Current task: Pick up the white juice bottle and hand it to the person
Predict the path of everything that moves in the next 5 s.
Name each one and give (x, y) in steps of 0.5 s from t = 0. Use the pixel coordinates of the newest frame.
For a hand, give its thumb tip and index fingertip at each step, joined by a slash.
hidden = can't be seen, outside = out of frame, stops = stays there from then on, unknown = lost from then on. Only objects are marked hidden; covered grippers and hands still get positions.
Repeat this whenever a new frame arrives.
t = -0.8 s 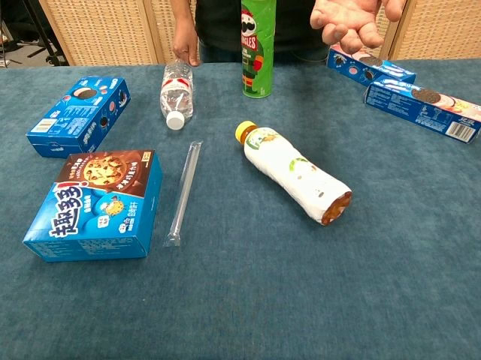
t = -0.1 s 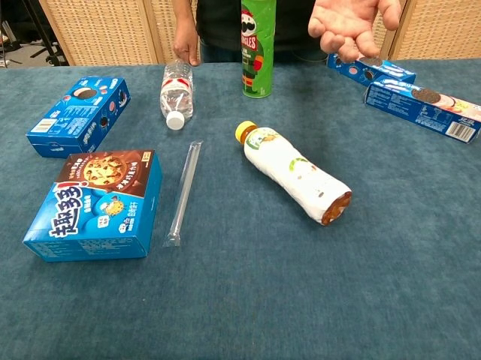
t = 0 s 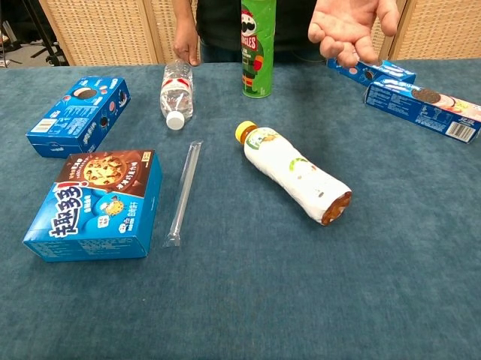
white juice bottle: (295, 173) (295, 173) (295, 173) (295, 173) (295, 173) (302, 174) (328, 170) (382, 157) (445, 126) hidden hidden
white and black robot hand: outside (479, 183)/(394, 154) (433, 186)/(351, 168) (364, 190)/(288, 187) (341, 187)/(276, 189) (347, 192)/(286, 195) (379, 190)/(311, 189) (439, 178)/(361, 172) outside outside outside
human hand on the right: (390, 32)/(370, 60) (386, 42)/(368, 70) (382, 45)/(365, 72) (378, 42)/(361, 69) (377, 41)/(359, 68) (377, 40)/(359, 67) (378, 40)/(360, 67) (378, 42)/(360, 69) (379, 44)/(362, 71) (383, 46)/(366, 74) (388, 47)/(372, 75)

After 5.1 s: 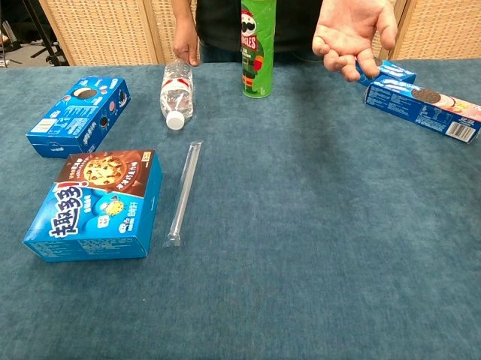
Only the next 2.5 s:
white juice bottle: hidden hidden hidden (248, 2) (284, 5) (348, 20)
human hand on the right: (389, 47)/(373, 75) (389, 47)/(373, 75) (387, 49)/(371, 77) (381, 49)/(365, 76) (378, 47)/(362, 73) (398, 50)/(368, 71)

